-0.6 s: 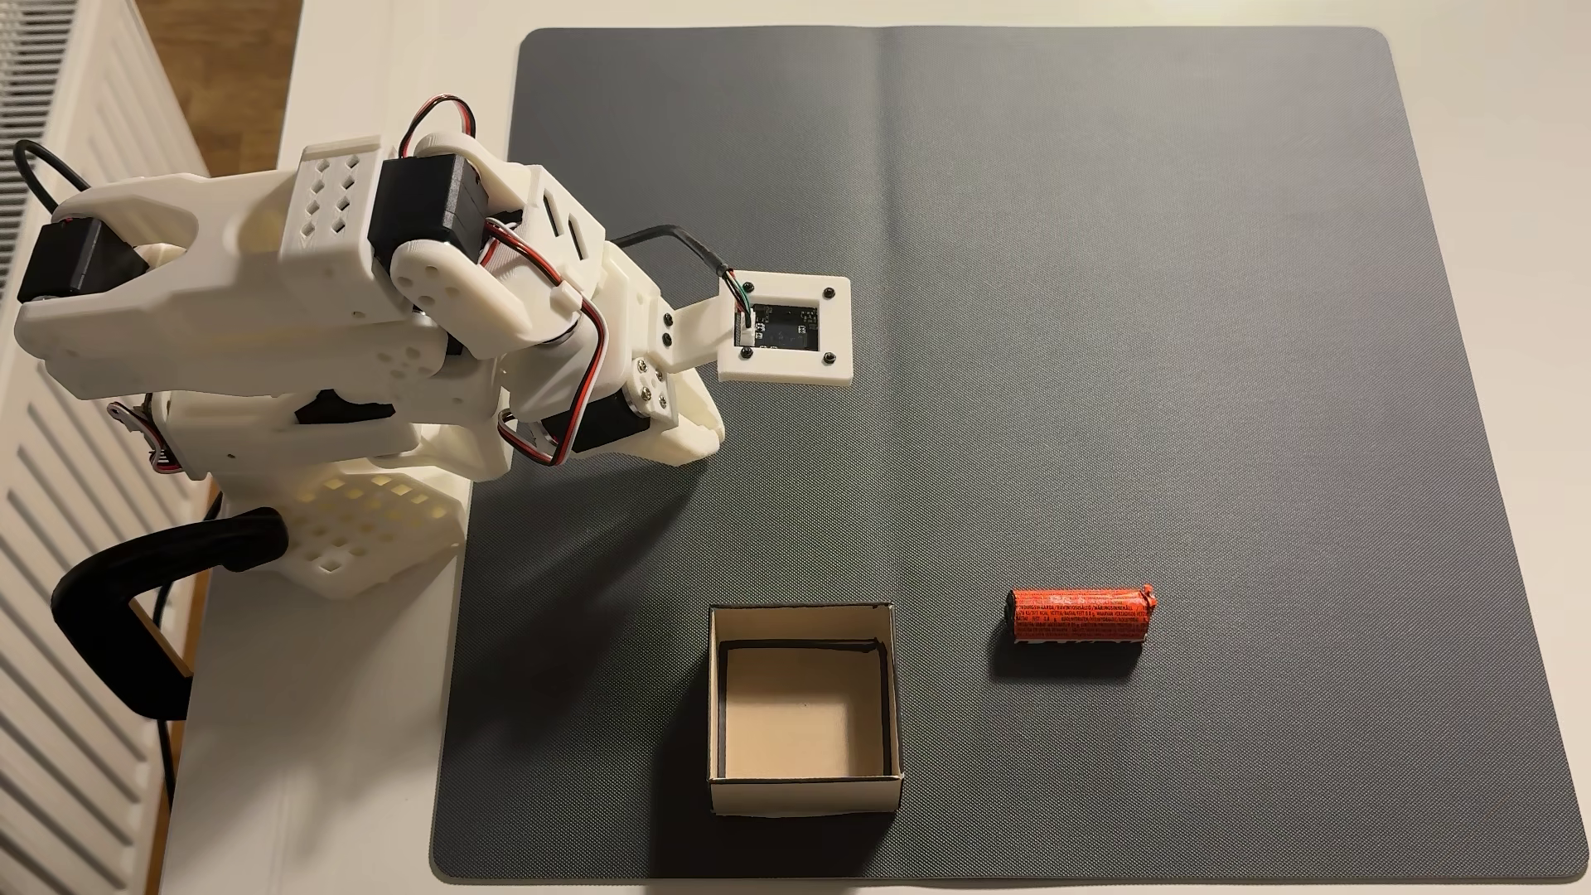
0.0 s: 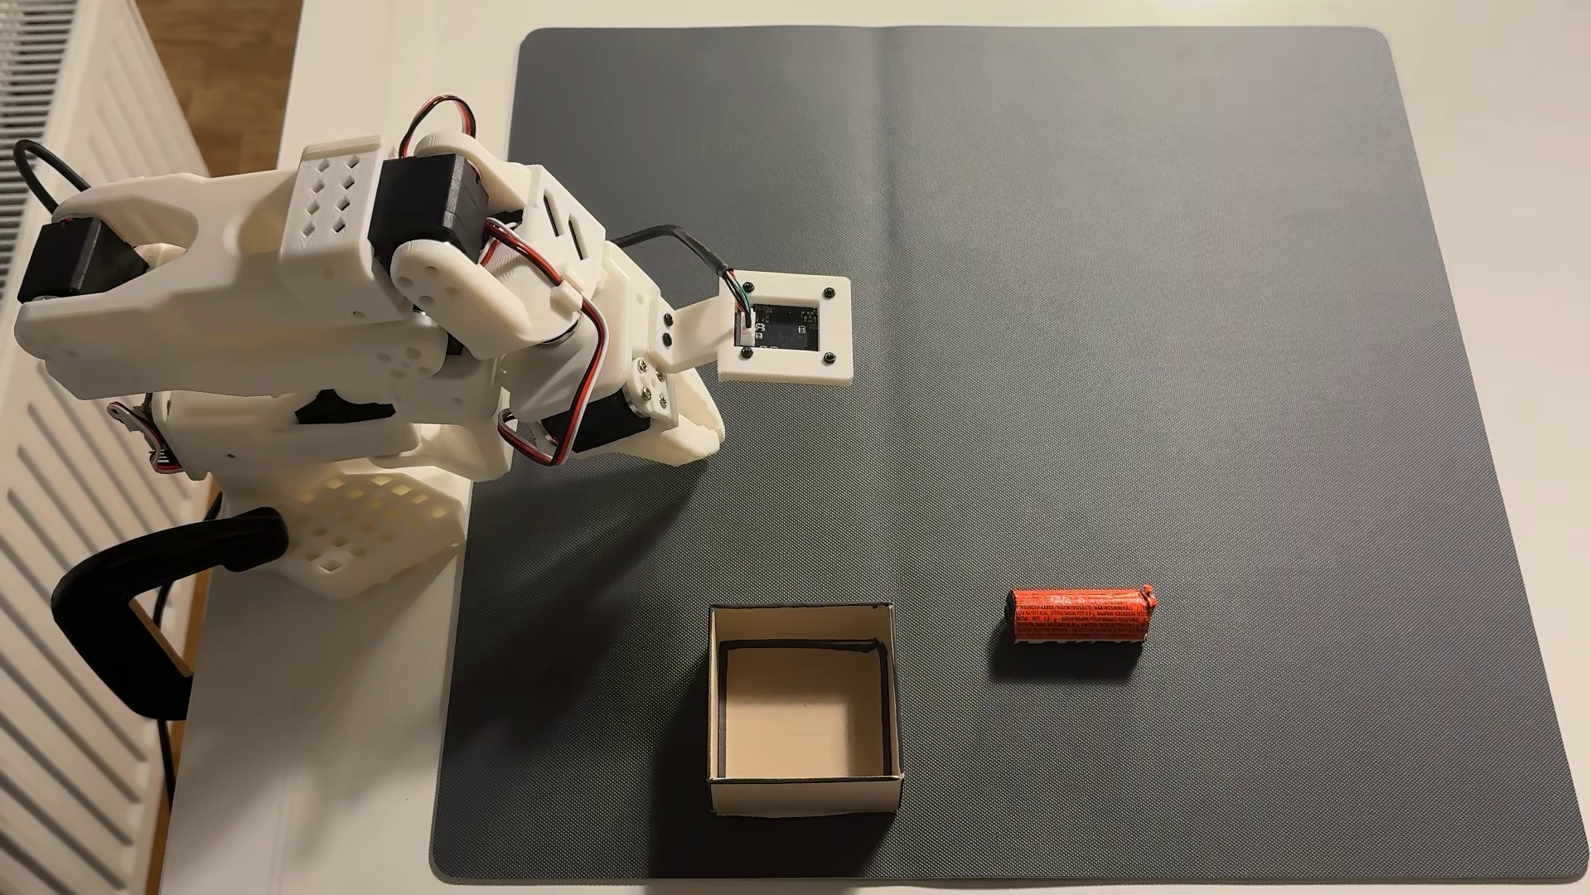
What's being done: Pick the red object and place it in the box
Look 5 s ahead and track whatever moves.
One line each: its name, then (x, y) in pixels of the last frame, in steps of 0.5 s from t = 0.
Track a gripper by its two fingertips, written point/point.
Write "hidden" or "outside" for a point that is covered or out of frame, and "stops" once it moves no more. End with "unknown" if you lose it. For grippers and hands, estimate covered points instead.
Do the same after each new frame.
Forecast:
small red carton: (1081, 617) (1081, 617) (1081, 617) (1081, 617) (1081, 617) (1081, 617) (1081, 617) (1081, 617) (1081, 617) (1076, 583) (1068, 526)
gripper: (745, 464)/(745, 464) (745, 464)/(745, 464) (745, 464)/(745, 464) (819, 419)/(819, 419) (857, 420)/(857, 420) (1038, 497)/(1014, 499) (1068, 562)/(971, 561) (1086, 583)/(987, 578) (1075, 634)/(975, 635) (1075, 634)/(1044, 635) (1107, 594)/(1077, 596)

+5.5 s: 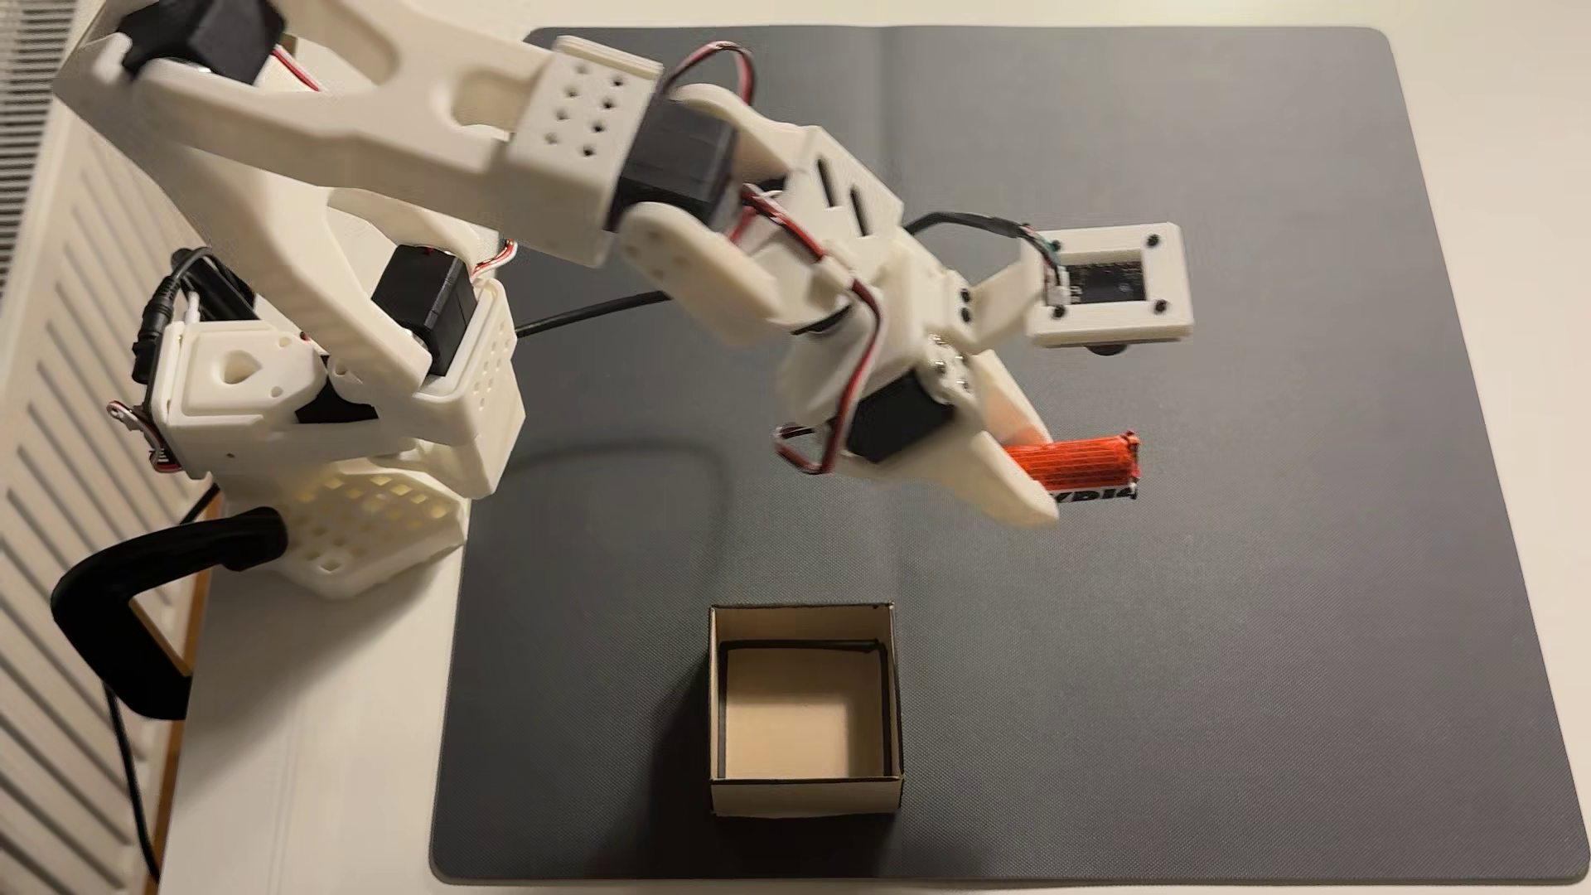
small red carton: (1059, 470) (965, 548) (870, 625) (827, 680) (817, 720) (810, 743) stops
gripper: (1057, 504)/(1027, 514) (903, 606)/(876, 614) (863, 623)/(838, 632) (865, 621)/(831, 634) (921, 472)/(921, 472) (898, 415)/(897, 415) (819, 450)/(818, 450) (827, 429)/(827, 429) (801, 421)/(801, 421) (745, 441)/(745, 441) (745, 441)/(745, 441)

